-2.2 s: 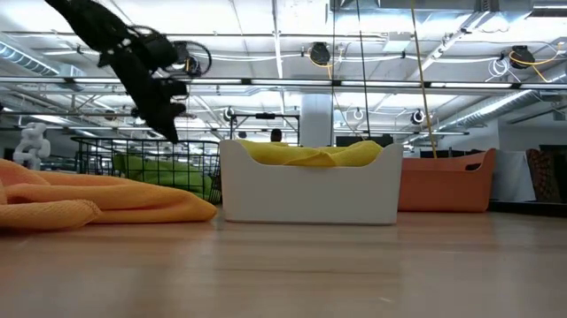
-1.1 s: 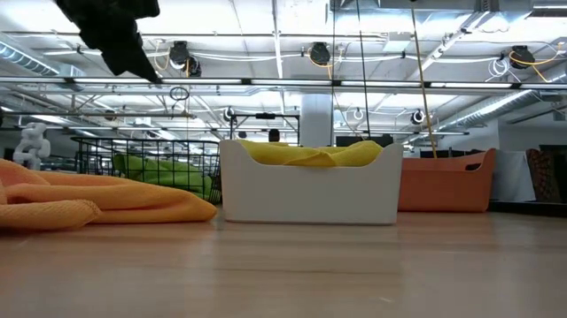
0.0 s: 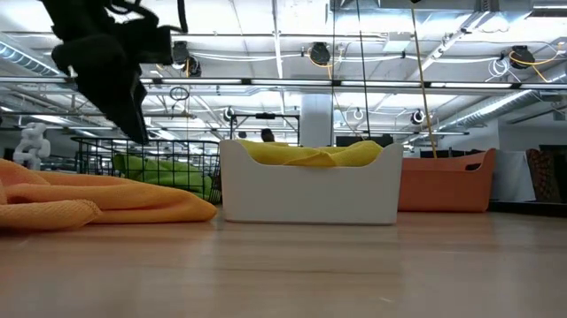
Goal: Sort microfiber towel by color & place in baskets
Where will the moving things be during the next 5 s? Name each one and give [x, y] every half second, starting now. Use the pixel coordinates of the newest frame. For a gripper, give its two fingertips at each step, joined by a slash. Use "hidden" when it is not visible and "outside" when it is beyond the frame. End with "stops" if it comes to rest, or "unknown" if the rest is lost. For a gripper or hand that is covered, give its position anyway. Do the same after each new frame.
orange microfiber towel: [80, 200] [79, 200] [76, 203] [85, 201] [109, 184] [148, 132] [182, 82] [181, 73] [185, 71] [220, 88] [230, 84]
robot's left gripper: [147, 143]/[142, 141] [131, 170]/[125, 175] [112, 207]/[102, 211] [114, 223]/[111, 225] [135, 171]/[135, 170] [178, 50]/[177, 50] outside outside outside [226, 10]/[224, 5] outside
robot's right gripper: outside outside outside outside outside outside/[267, 3] outside outside/[239, 10] outside/[216, 13] [213, 29]/[215, 30] [223, 14]/[223, 15]

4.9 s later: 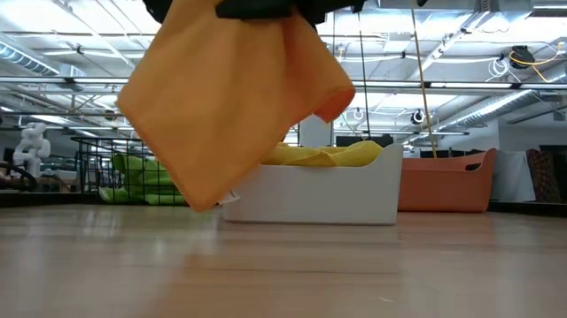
orange microfiber towel: [230, 87] [230, 72] [243, 68] [251, 71] [247, 57] [228, 33] [201, 16] [218, 17] [264, 32] [310, 46] [357, 50]
robot's left gripper: [209, 15]/outside outside outside/[223, 2] [240, 12]/[236, 21] outside/[238, 0] outside outside outside outside [246, 15]/outside [246, 34]/[239, 11]
robot's right gripper: [223, 13]/[223, 14] [225, 6]/[225, 6] outside outside [286, 26]/[291, 48] outside outside outside outside outside outside

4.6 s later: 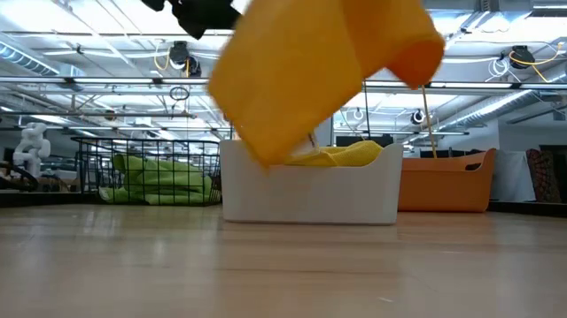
orange microfiber towel: [319, 49] [367, 50] [409, 63] [421, 114] [406, 141] hidden hidden hidden hidden hidden hidden
robot's left gripper: [246, 23]/outside [245, 36]/[238, 13] [243, 45]/[237, 26] [243, 44]/[237, 27] [243, 44]/[237, 27] [243, 44]/[237, 27] [242, 51]/[234, 34] [243, 51]/[235, 35] [260, 53]/[267, 51] [281, 93]/[288, 91] [283, 145]/[290, 146]
robot's right gripper: outside outside [414, 20]/[414, 20] [417, 78]/[418, 78] [387, 117]/[388, 117] [379, 130]/[380, 130] [388, 148]/[393, 146] [401, 143]/[417, 136] [403, 147]/[413, 144] [393, 100]/[399, 100] [388, 89]/[393, 91]

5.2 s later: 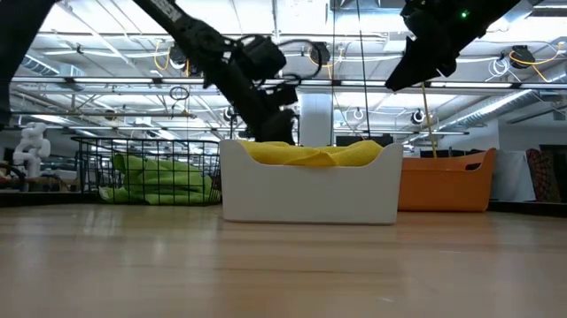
orange microfiber towel: hidden hidden hidden hidden hidden hidden hidden [314, 130] [314, 102] [319, 87] [333, 63]
robot's left gripper: [288, 156]/[298, 158] [298, 185]/[311, 189] [295, 178]/[307, 182] [289, 185]/[305, 187] [278, 204]/[291, 209] [284, 205]/[289, 208] [294, 179]/[294, 179] [302, 94]/[302, 94] [304, 48]/[304, 48] [322, 11]/[322, 11] [312, 20]/[312, 19]
robot's right gripper: [386, 86]/[391, 89] [382, 81]/[387, 84] [382, 82]/[388, 85] [383, 84]/[388, 87] [385, 102]/[391, 104] [386, 98]/[391, 101] [392, 86]/[395, 91] [359, 89]/[363, 92] [334, 70]/[349, 69] [310, 84]/[325, 86] [333, 45]/[335, 46]

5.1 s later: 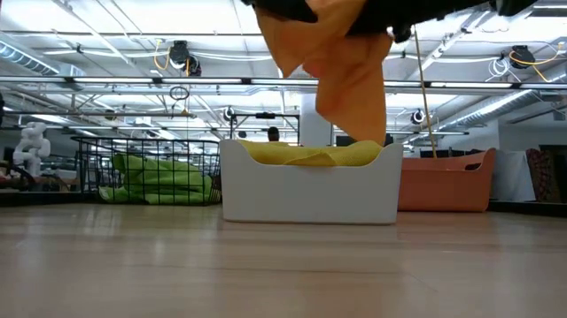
orange microfiber towel: [337, 57] [354, 53] [371, 49] [383, 44] [389, 40] [391, 38] [397, 39] [403, 42] [377, 34] [348, 29] [338, 32]
robot's left gripper: [313, 22]/[313, 22] [303, 43]/[295, 23] [285, 54]/[272, 23] [316, 18]/outside outside outside outside outside outside outside outside
robot's right gripper: [335, 32]/[336, 32] outside outside outside outside outside outside outside outside outside/[393, 17] outside/[396, 30]

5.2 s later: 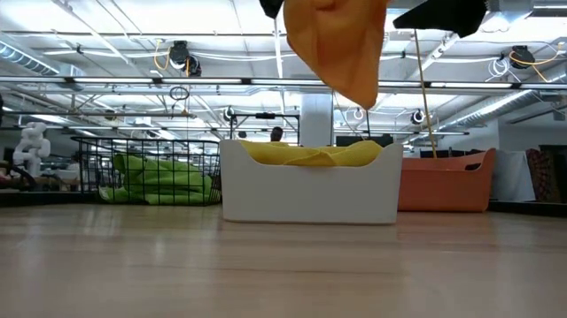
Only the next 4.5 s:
orange microfiber towel: [337, 34] [347, 15] [356, 11] [356, 13] [366, 24] [384, 63] [398, 109] [403, 152] [407, 158] [411, 168]
robot's left gripper: outside outside outside outside [323, 22]/[327, 11] [288, 68]/[294, 64] [282, 43]/[289, 32] [281, 43]/[288, 33] [280, 45]/[287, 35] [280, 48]/[284, 38]
robot's right gripper: outside/[394, 25] outside outside outside outside [382, 48]/[382, 48] [387, 114]/[387, 114] [389, 161]/[389, 161] [393, 162]/[395, 161] [394, 159]/[400, 152]

